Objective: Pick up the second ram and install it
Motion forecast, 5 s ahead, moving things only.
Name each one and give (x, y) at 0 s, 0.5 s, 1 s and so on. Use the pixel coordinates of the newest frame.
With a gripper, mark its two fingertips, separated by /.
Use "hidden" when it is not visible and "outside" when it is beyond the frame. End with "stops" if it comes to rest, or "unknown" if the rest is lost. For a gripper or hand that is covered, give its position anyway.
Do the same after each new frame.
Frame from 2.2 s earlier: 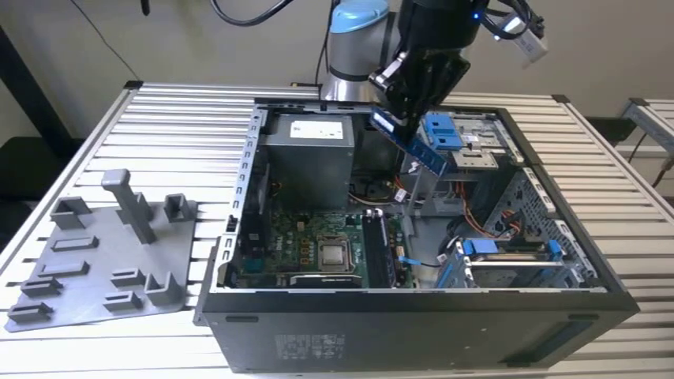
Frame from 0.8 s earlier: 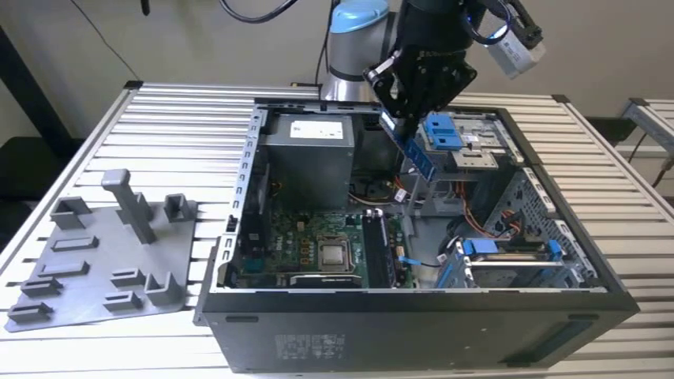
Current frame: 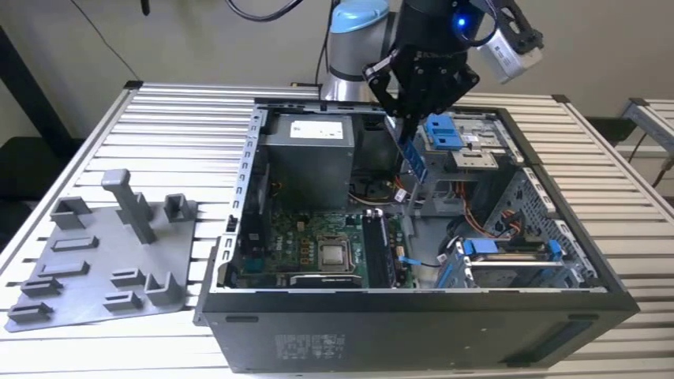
blue RAM stick: (406, 148) (406, 151) (406, 153) (406, 154) (405, 155) (405, 159) (405, 162) (405, 166) (404, 170) (403, 173) (403, 177)
gripper: (404, 137)/(401, 137) (404, 137)/(401, 137) (404, 138)/(401, 138) (404, 138)/(401, 138) (404, 138)/(401, 138) (404, 140)/(401, 140) (404, 144)/(401, 144) (404, 147)/(401, 147) (403, 150)/(400, 150) (403, 153)/(400, 153) (403, 157)/(400, 156)

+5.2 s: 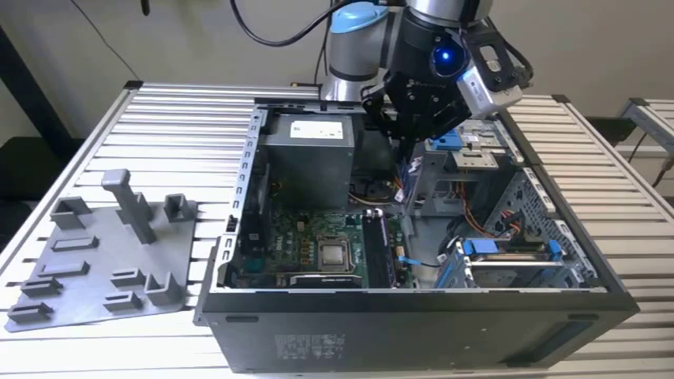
blue RAM stick: (403, 178) (403, 180) (403, 183) (402, 185) (402, 188) (401, 191) (401, 193) (400, 196) (400, 199) (399, 203) (397, 206)
gripper: (403, 157)/(399, 157) (402, 159)/(399, 159) (402, 161)/(399, 161) (402, 164)/(399, 164) (402, 165)/(399, 165) (401, 167)/(398, 167) (400, 169)/(397, 169) (399, 172)/(396, 172) (398, 176)/(395, 176) (397, 181)/(394, 181) (397, 182)/(394, 182)

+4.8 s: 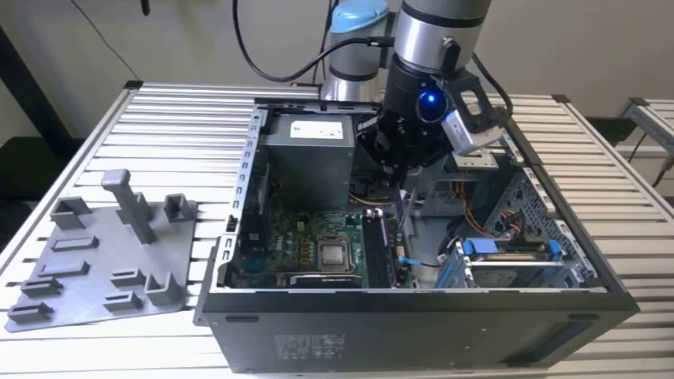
blue RAM stick: (398, 205) (396, 207) (394, 209) (393, 214) (392, 218) (390, 223) (388, 227) (385, 232) (383, 236) (380, 240) (378, 243)
gripper: (397, 182)/(394, 182) (397, 183)/(394, 183) (393, 185)/(390, 185) (392, 190)/(389, 190) (391, 194)/(388, 194) (389, 199)/(386, 198) (388, 203)/(385, 203) (385, 207)/(383, 207) (382, 212)/(379, 212) (380, 216)/(377, 216) (377, 221)/(374, 221)

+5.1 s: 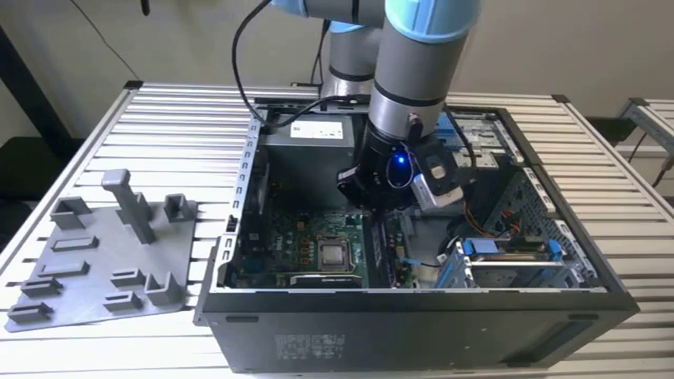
blue RAM stick: (377, 244) (377, 250) (377, 251) (377, 252) (376, 253) (376, 255) stops
gripper: (377, 222)/(374, 222) (377, 229)/(375, 229) (377, 231)/(374, 230) (377, 231)/(374, 231) (377, 232)/(374, 232) (377, 234)/(374, 233) stops

